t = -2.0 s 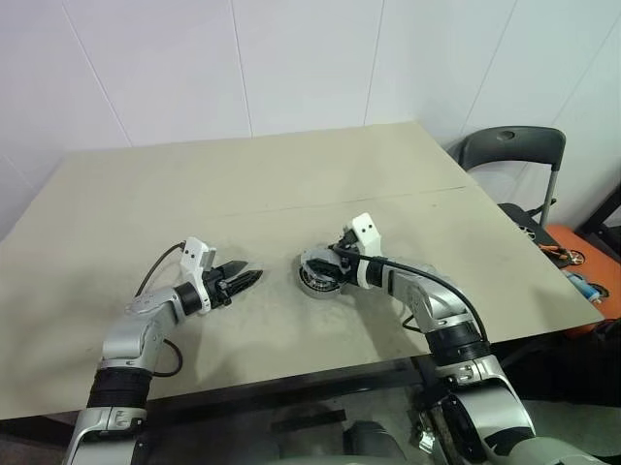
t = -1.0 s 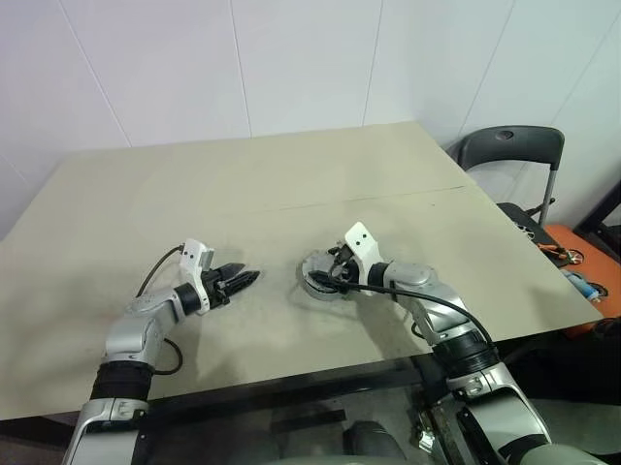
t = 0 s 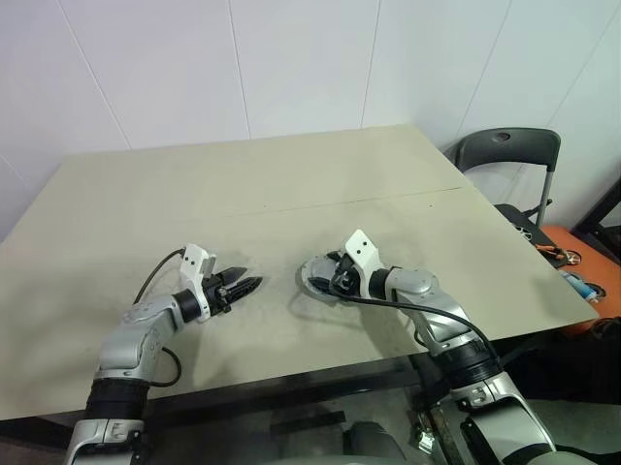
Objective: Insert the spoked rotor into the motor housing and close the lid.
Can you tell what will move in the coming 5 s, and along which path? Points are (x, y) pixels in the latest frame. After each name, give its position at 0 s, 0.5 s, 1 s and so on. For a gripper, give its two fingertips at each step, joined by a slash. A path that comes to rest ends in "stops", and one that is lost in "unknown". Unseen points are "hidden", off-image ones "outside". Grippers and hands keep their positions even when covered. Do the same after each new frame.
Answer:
left gripper: (263, 278)/(247, 268) (263, 278)/(248, 269) (263, 277)/(248, 269) (263, 275)/(249, 267) (264, 272)/(249, 264) (264, 269)/(250, 261) (274, 262)/(259, 253) (314, 244)/(301, 235) (330, 265)/(325, 263) (328, 264)/(324, 263) (325, 262)/(321, 260)

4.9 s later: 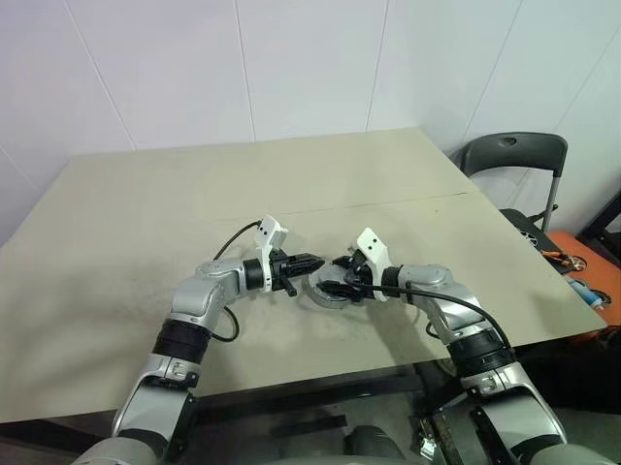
left gripper: (325, 261)/(321, 259) (324, 266)/(320, 264) (325, 269)/(321, 267) (325, 272)/(321, 270) (281, 226)/(277, 225) (261, 223)/(257, 223) (284, 228)/(280, 228) (320, 263)/(317, 262) (331, 271)/(327, 269) (324, 273)/(320, 271) (318, 275)/(314, 272)

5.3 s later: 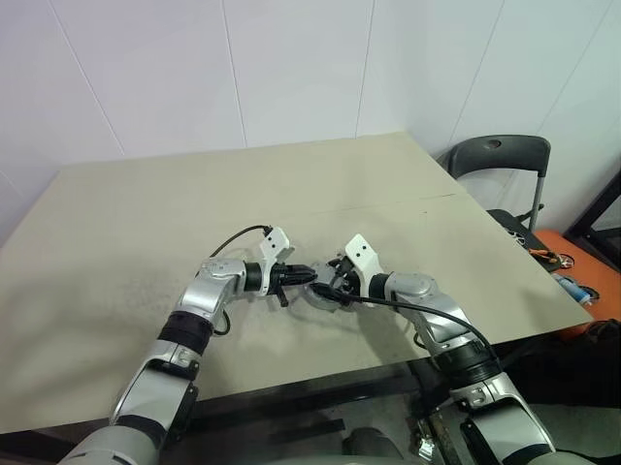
gray round lid: (323, 282) (328, 284) (331, 284) (332, 282) (327, 281) (317, 279) (313, 275) (310, 273) (306, 272) (299, 246) (293, 223)
gray motor housing: (323, 288) (328, 290) (331, 290) (332, 289) (327, 288) (317, 286) (313, 282) (310, 279) (306, 278) (299, 252) (293, 230)
left gripper: (318, 275)/(314, 272) (322, 276)/(318, 273) (324, 275)/(320, 272) (325, 274)/(321, 270) (320, 272)/(316, 269) (313, 270)/(309, 267) (312, 271)/(308, 268) (308, 263)/(304, 261) (272, 222)/(269, 223) (239, 216)/(237, 219) (213, 214)/(212, 219)
right gripper: (310, 285)/(328, 263) (312, 285)/(333, 263) (332, 278)/(346, 267) (348, 279)/(354, 279) (337, 285)/(343, 289) (320, 282)/(327, 291) (317, 272)/(322, 285) (315, 267)/(318, 283) (312, 263)/(314, 281) (305, 237)/(307, 256) (300, 214)/(301, 233)

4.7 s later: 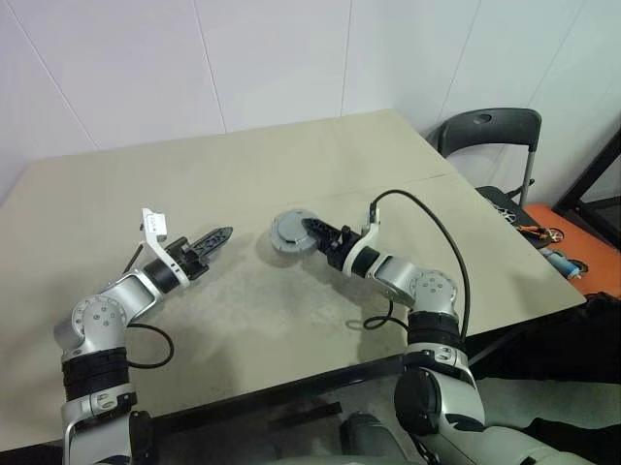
gray round lid: (295, 229) (292, 220) (284, 210) (278, 202) (276, 205) (274, 207) (274, 206) (270, 208) (250, 205) (208, 224) (166, 243)
gray motor housing: (295, 235) (292, 227) (284, 217) (278, 209) (276, 211) (274, 214) (274, 213) (270, 214) (251, 211) (209, 229) (168, 247)
left gripper: (233, 228)/(231, 231) (200, 205)/(200, 212) (224, 209)/(226, 225) (251, 210)/(255, 233) (263, 203)/(264, 227) (275, 196)/(274, 220) (277, 194)/(275, 218) (273, 196)/(271, 218) (251, 193)/(250, 214) (212, 214)/(212, 233) (173, 235)/(174, 252)
right gripper: (302, 221)/(303, 239) (299, 209)/(300, 230) (292, 199)/(293, 220) (286, 190)/(288, 212) (284, 192)/(286, 214) (282, 194)/(285, 216) (280, 193)/(284, 216) (277, 191)/(284, 218) (285, 188)/(293, 211) (282, 192)/(292, 214) (280, 196)/(291, 218)

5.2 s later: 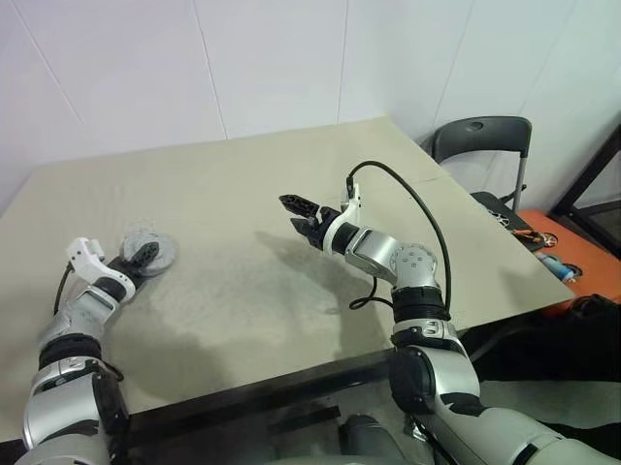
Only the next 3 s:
gray round lid: (149, 251) (139, 258) (136, 259) (139, 259) (147, 256) stops
gray motor housing: (151, 255) (141, 263) (139, 265) (142, 264) (149, 261) stops
left gripper: (157, 243)/(158, 260) (106, 237)/(105, 249) (119, 246)/(111, 242) (193, 269)/(173, 246) (195, 261)/(171, 242) (199, 257)/(174, 239) (201, 255)/(176, 236)
right gripper: (278, 198)/(290, 219) (285, 199)/(293, 213) (298, 214)/(308, 211) (312, 233)/(328, 215) (318, 227)/(337, 213) (327, 221)/(347, 211) (331, 221)/(351, 212)

